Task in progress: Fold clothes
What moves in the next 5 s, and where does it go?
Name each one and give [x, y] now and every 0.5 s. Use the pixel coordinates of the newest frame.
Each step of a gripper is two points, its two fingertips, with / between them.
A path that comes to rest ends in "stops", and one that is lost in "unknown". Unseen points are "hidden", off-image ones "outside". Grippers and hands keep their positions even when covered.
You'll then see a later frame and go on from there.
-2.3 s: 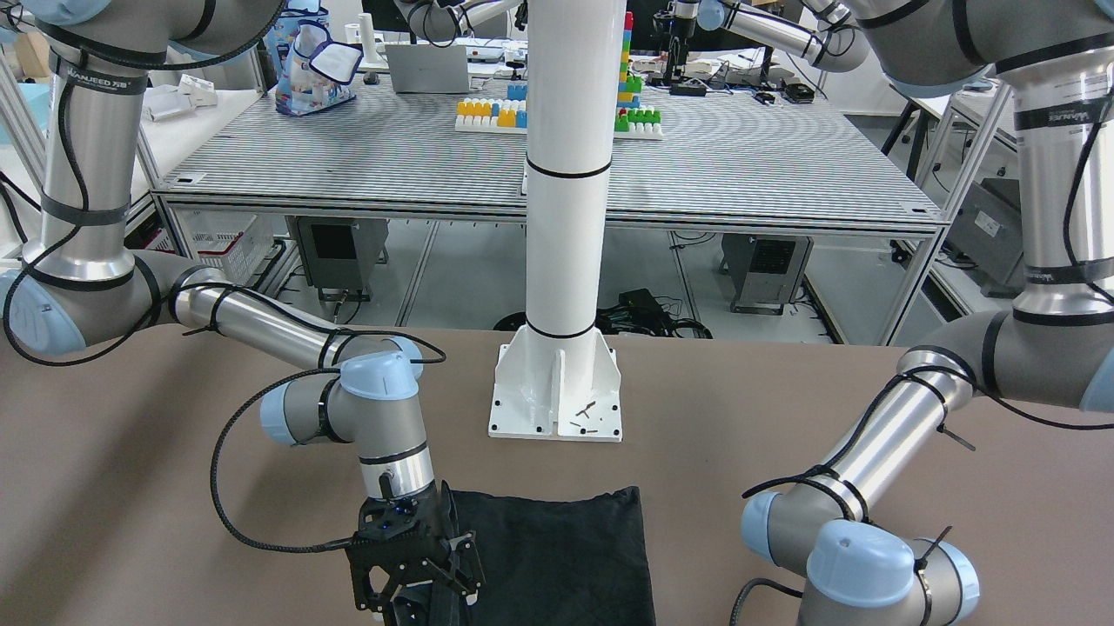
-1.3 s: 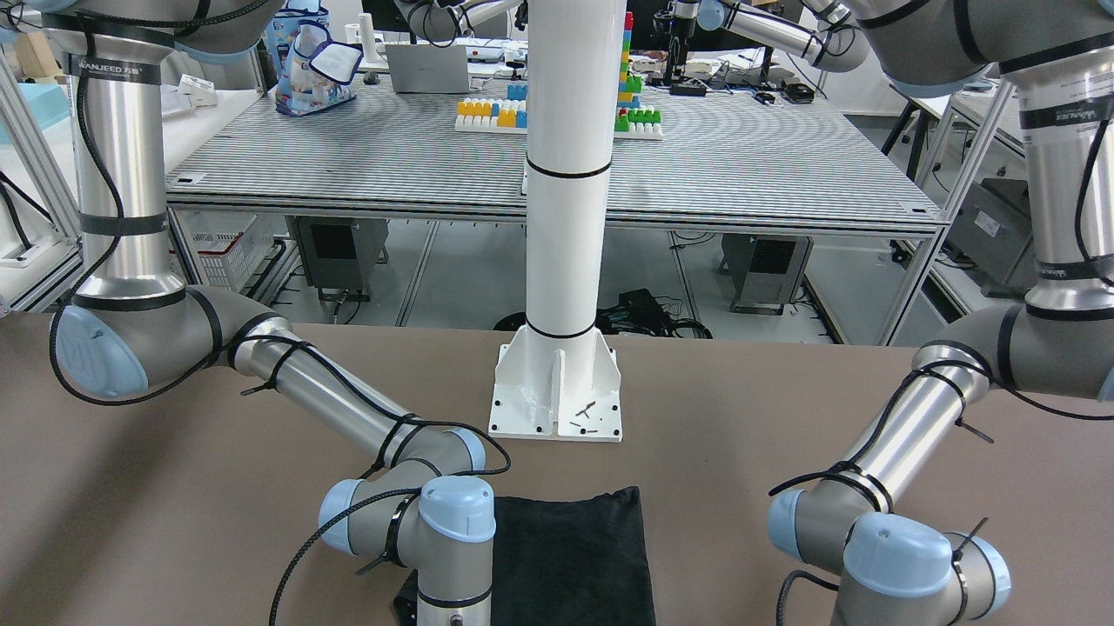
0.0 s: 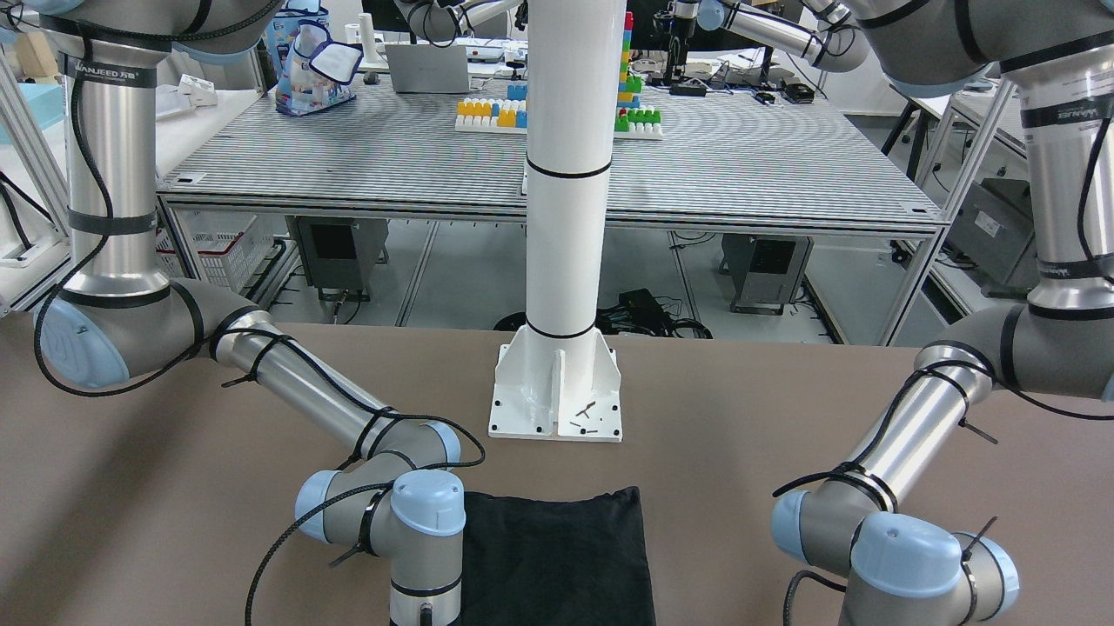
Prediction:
black cloth garment: [533, 567] [533, 567] [532, 567] [530, 568] [528, 568] [527, 569] [526, 569] [523, 569] [518, 569] stops

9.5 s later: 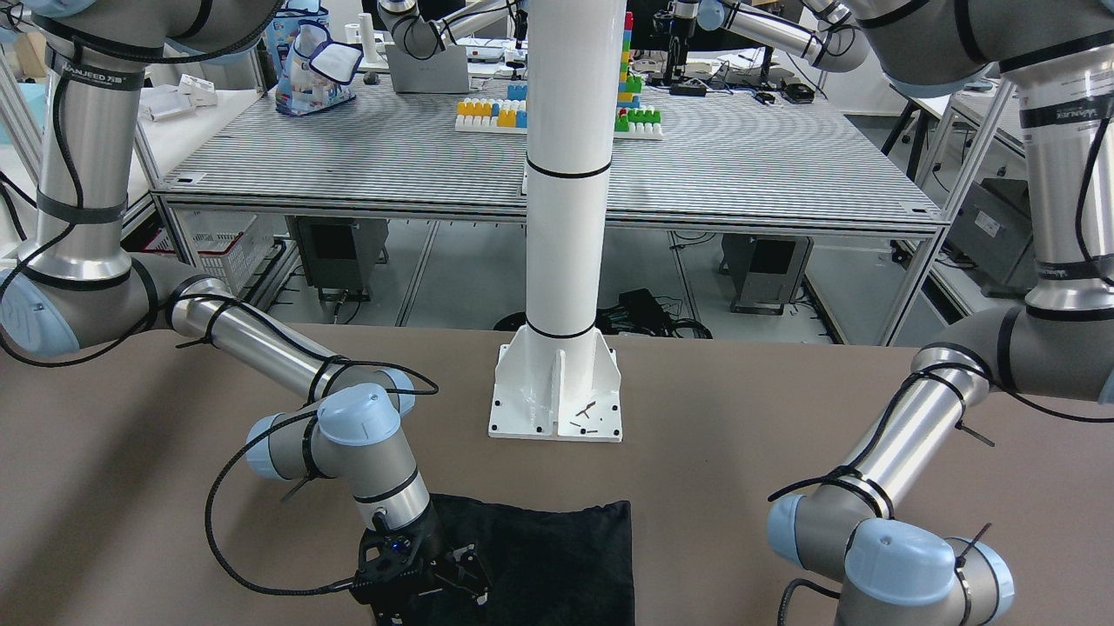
left gripper: [407, 624]/[480, 602] [399, 624]/[472, 605] [397, 605]/[468, 587] [398, 580]/[465, 564] [398, 555]/[462, 542] [408, 540]/[466, 529] [420, 530]/[473, 519] [426, 521]/[473, 511] [420, 514]/[463, 505] [431, 516]/[465, 509] [451, 523]/[474, 518]

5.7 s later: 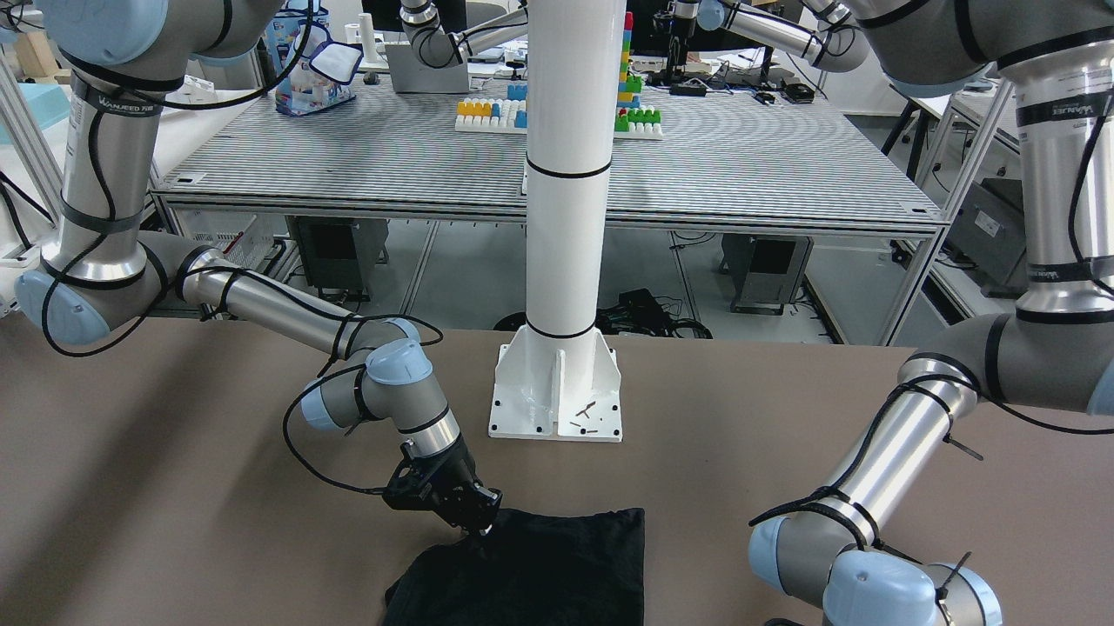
black cloth garment: [531, 576] [537, 573] [538, 571] [538, 570] [539, 570] [539, 569] [540, 569] [540, 569] [539, 566] [533, 548] [527, 531]
left gripper: [479, 534]/[486, 530] [487, 529]/[494, 525] [493, 530]/[500, 525] [496, 530]/[503, 526] [495, 528]/[502, 525] [495, 526]/[502, 523] [494, 525]/[501, 522] [494, 525]/[501, 522] [494, 519]/[501, 515] [492, 477]/[499, 473] [491, 437]/[498, 432]
right gripper: outside outside outside [612, 541]/[659, 547] [618, 531]/[663, 539] [624, 521]/[666, 532] [627, 514]/[666, 525] [627, 512]/[655, 520] [636, 506]/[643, 510] [628, 462]/[635, 466] [620, 418]/[627, 423]

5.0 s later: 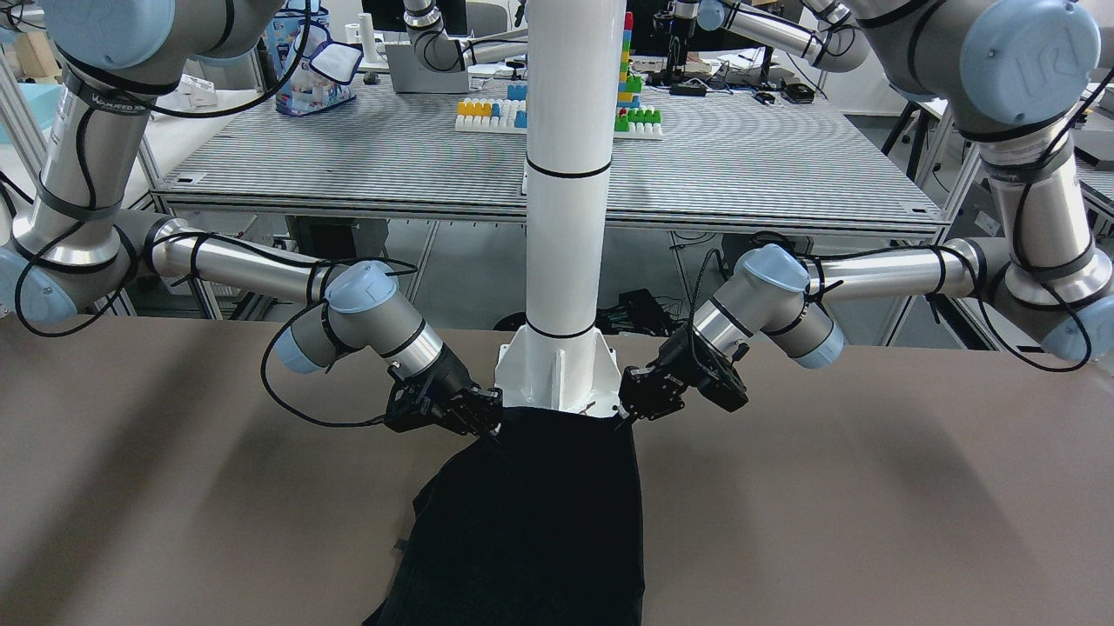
black cloth garment: [527, 530] [520, 556] [513, 580] [509, 589] [505, 597] stops
left gripper: [491, 436]/[498, 431] [473, 495]/[480, 490] [457, 551]/[464, 546] [449, 581]/[459, 577] [441, 610]/[454, 608] outside outside outside [456, 583]/[524, 588] outside outside
right gripper: [620, 417]/[627, 423] [626, 489]/[634, 495] [631, 557]/[640, 562] [626, 582]/[635, 588] [621, 608]/[631, 613] outside outside outside outside outside outside

